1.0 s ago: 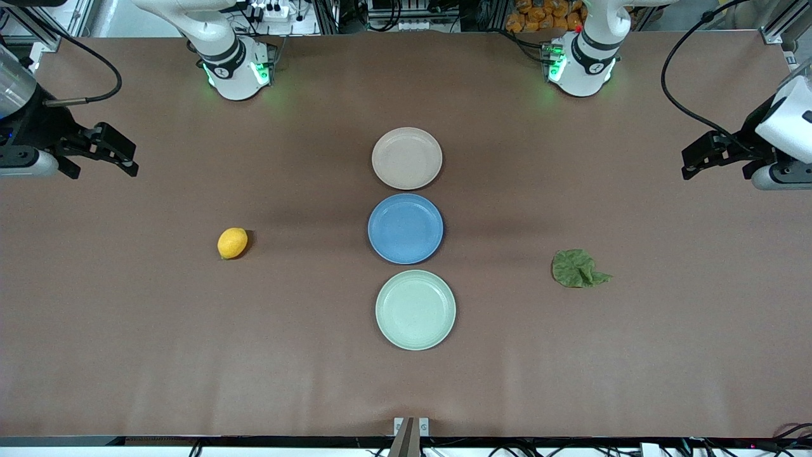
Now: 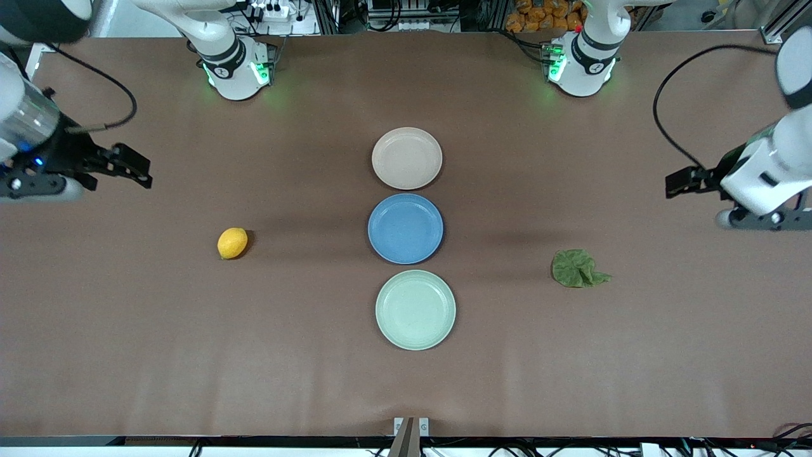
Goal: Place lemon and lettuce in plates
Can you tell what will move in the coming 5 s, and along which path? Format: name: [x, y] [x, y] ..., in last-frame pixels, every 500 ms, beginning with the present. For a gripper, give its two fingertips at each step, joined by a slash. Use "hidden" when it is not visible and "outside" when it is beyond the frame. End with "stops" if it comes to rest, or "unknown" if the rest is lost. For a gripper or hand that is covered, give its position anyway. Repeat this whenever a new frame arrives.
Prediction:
yellow lemon: [232, 242] [232, 242] [232, 242] [233, 242] [233, 241] [233, 240] [241, 237] [281, 221] [349, 191] [394, 160] [402, 153]
green lettuce leaf: [577, 269] [577, 269] [577, 269] [577, 269] [577, 269] [580, 268] [580, 274] [564, 280] [523, 280] [466, 287] [438, 299]
robot's left gripper: [668, 196]/[717, 197] [630, 235]/[671, 236] [599, 260]/[635, 262] [580, 275]/[614, 277] [576, 277]/[608, 279] [580, 278]/[596, 279] [588, 283]/[590, 283] [576, 290]/[578, 290] [531, 286]/[533, 286] [471, 294]/[473, 294] [442, 303]/[444, 303]
robot's right gripper: [99, 187]/[149, 185] [142, 238]/[183, 238] [165, 245]/[197, 251] [196, 246]/[226, 253] [213, 242]/[241, 250] [218, 241]/[243, 248] [222, 237]/[242, 243] [274, 225]/[294, 231] [341, 190]/[363, 196] [387, 158]/[409, 164] [388, 155]/[408, 162]

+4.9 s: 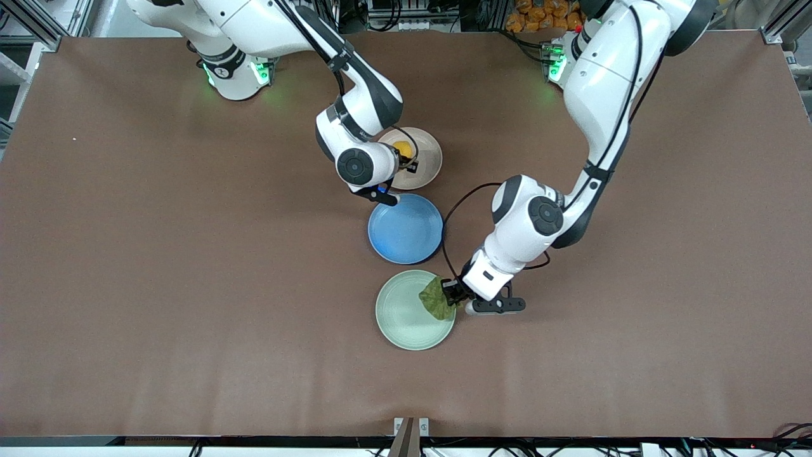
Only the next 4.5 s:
yellow lemon: [402, 152] [399, 158] [397, 164] stops
green lettuce leaf: [439, 298] [432, 301] [425, 304] stops
robot's left gripper: [448, 303]/[450, 303] [424, 306]/[430, 306] [424, 318]/[453, 316] [466, 324]/[503, 320] [564, 290]/[608, 283] [619, 230]/[668, 224] [648, 185]/[701, 182] [663, 172]/[717, 168] [665, 184]/[719, 181] [670, 186]/[724, 182]
robot's right gripper: [388, 155]/[409, 161] [386, 155]/[408, 163] [382, 156]/[412, 167] [346, 184]/[378, 193] [239, 217]/[279, 219] [150, 212]/[197, 213] [106, 205]/[155, 206] [79, 188]/[130, 192] [75, 185]/[126, 188] [70, 186]/[121, 189]

